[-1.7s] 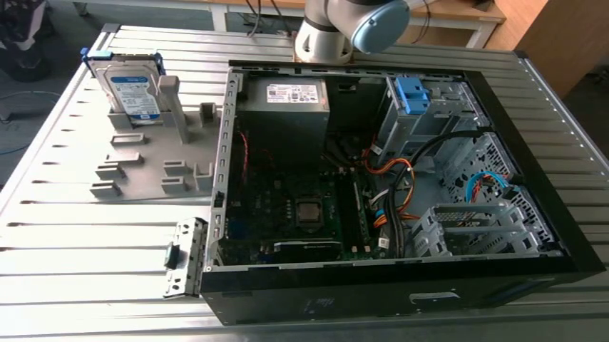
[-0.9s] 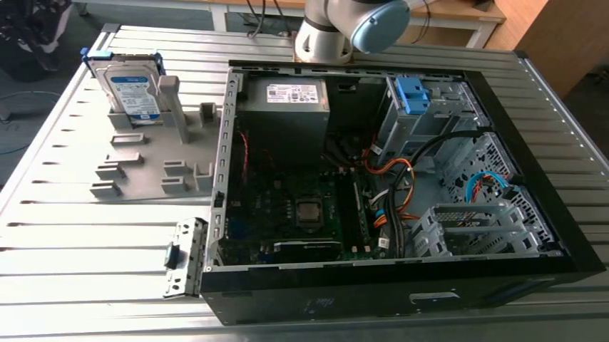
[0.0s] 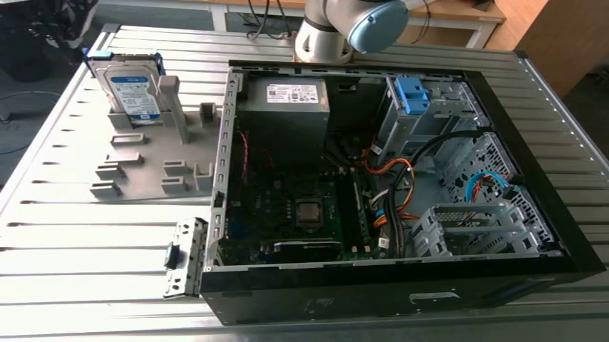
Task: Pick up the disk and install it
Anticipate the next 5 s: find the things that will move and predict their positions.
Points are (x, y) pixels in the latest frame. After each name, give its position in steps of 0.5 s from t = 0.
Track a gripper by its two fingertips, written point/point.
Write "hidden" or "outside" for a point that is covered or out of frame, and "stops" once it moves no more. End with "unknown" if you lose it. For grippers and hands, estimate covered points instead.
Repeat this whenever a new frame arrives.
gripper: (83, 63)/(82, 63) (100, 65)/(100, 65) (110, 65)/(110, 65) stops

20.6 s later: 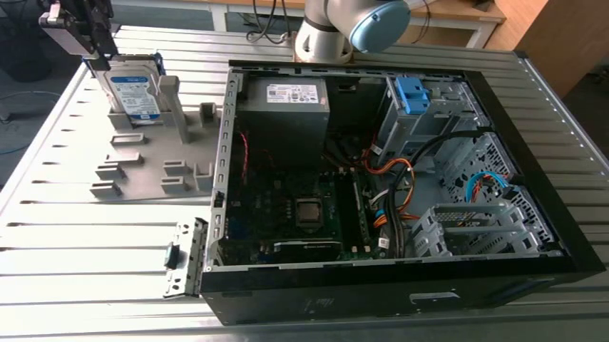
gripper: (114, 56)/(106, 71) (115, 54)/(107, 70) (116, 53)/(108, 68) (118, 48)/(111, 63) (120, 45)/(113, 60) (121, 43)/(114, 58) (123, 41)/(116, 55) (125, 37)/(118, 50) (122, 35)/(116, 48) (120, 37)/(113, 50) (118, 40)/(112, 54)

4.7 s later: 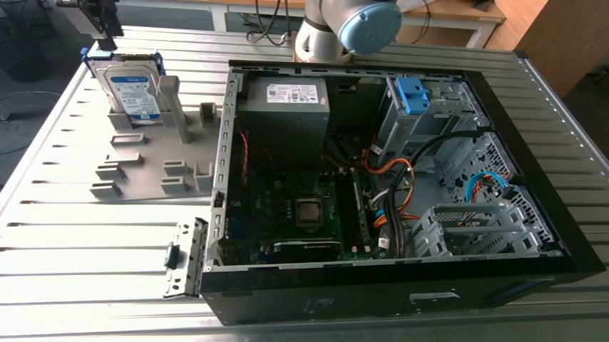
gripper: (119, 38)/(113, 51) (117, 42)/(111, 56) (116, 49)/(109, 63) (116, 54)/(110, 69) (117, 56)/(111, 70) (114, 50)/(108, 65) (115, 49)/(109, 64) (115, 50)/(110, 65) (117, 51)/(112, 65) (118, 52)/(114, 67) (120, 56)/(116, 71)

